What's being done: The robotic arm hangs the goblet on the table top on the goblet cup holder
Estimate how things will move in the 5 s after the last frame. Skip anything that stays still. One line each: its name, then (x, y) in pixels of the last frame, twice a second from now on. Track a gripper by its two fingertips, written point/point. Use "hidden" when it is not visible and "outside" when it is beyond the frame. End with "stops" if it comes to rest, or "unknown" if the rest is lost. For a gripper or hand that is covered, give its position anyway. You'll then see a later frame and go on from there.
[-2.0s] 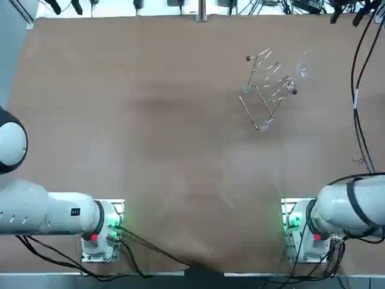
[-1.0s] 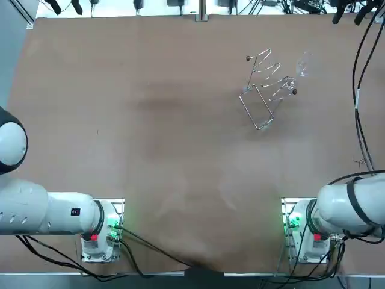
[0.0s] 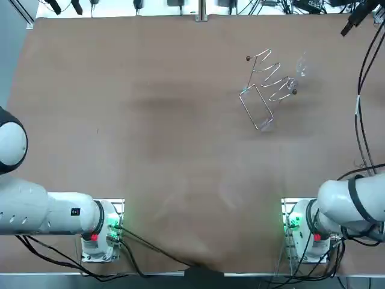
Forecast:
right gripper: (343, 35)/(356, 25) (342, 40)/(345, 47) (331, 48)/(332, 64) (320, 54)/(321, 71) (309, 60)/(311, 76) (301, 64)/(303, 80) (298, 66)/(299, 82) (296, 67)/(297, 83) (294, 69)/(295, 85) (292, 68)/(293, 84) (291, 68)/(292, 83)

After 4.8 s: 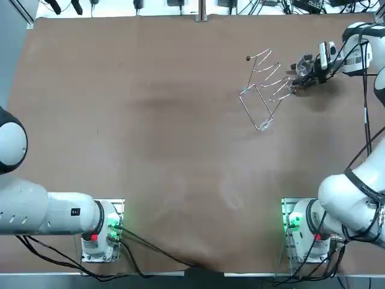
clear glass goblet: (303, 69) (303, 69) (303, 68) (302, 66) (302, 65) (302, 65) (302, 65) (302, 65) (306, 60) (310, 54) (310, 54)
right gripper: (291, 67)/(292, 84) (290, 68)/(292, 83) (289, 70)/(291, 81) (288, 75)/(289, 79) (288, 75)/(289, 79) (289, 75)/(289, 79) (289, 75)/(289, 79) (289, 75)/(289, 79) (294, 70)/(295, 74) (300, 66)/(301, 70) (306, 64)/(307, 68)

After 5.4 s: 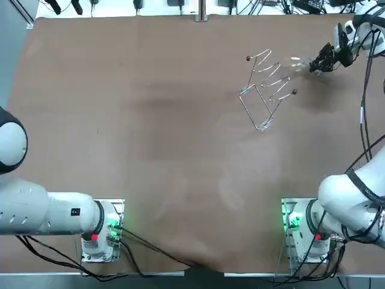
clear glass goblet: (301, 64) (302, 64) (304, 58) (306, 55) (306, 58) (307, 62) (310, 64) (309, 62) (300, 58) (289, 58) (280, 59)
right gripper: (310, 65)/(310, 69) (311, 65)/(312, 69) (314, 62)/(314, 65) (316, 61)/(316, 64) (315, 65)/(315, 66) (315, 67)/(313, 66) (316, 67)/(313, 64) (314, 63)/(311, 60) (305, 57)/(301, 54) (294, 56)/(290, 53) (285, 56)/(281, 53)

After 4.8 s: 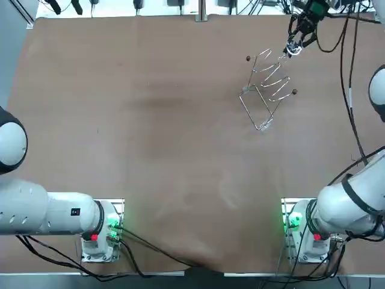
clear glass goblet: (284, 59) (277, 59) (273, 57) (270, 54) (267, 53) (265, 52) (263, 51) (262, 52) (261, 53) (259, 54) (258, 55)
right gripper: (288, 56)/(285, 53) (282, 56)/(278, 53) (279, 53)/(275, 50) (276, 50)/(272, 47) (274, 49)/(270, 46) (272, 49)/(268, 46) (270, 49)/(266, 46) (268, 49)/(264, 46) (266, 50)/(262, 47) (263, 52)/(259, 49) (262, 53)/(257, 50)

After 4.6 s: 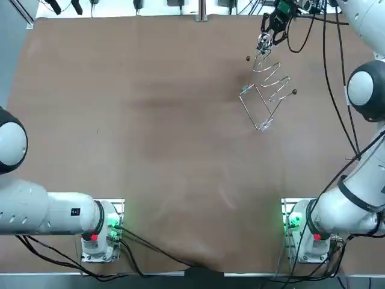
clear glass goblet: (258, 55) (258, 55) (257, 55) (258, 54) (262, 52) (267, 53) (274, 54) (277, 57) (275, 60) (269, 63) (264, 66)
right gripper: (262, 52)/(258, 49) (262, 53)/(257, 50) (261, 53)/(256, 50) (261, 52)/(257, 49) (266, 50)/(261, 47) (271, 50)/(267, 47) (279, 51)/(274, 48) (282, 55)/(277, 52) (279, 57)/(274, 54) (272, 60)/(268, 57) (267, 63)/(262, 60)

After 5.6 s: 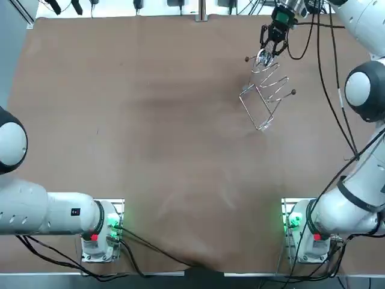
right gripper: (265, 65)/(259, 63) (270, 61)/(261, 54) (276, 57)/(263, 46) (289, 37)/(273, 26) (306, 18)/(290, 15) outside outside outside (320, 23)/(340, 24) (322, 26)/(342, 26) (323, 27)/(343, 28)

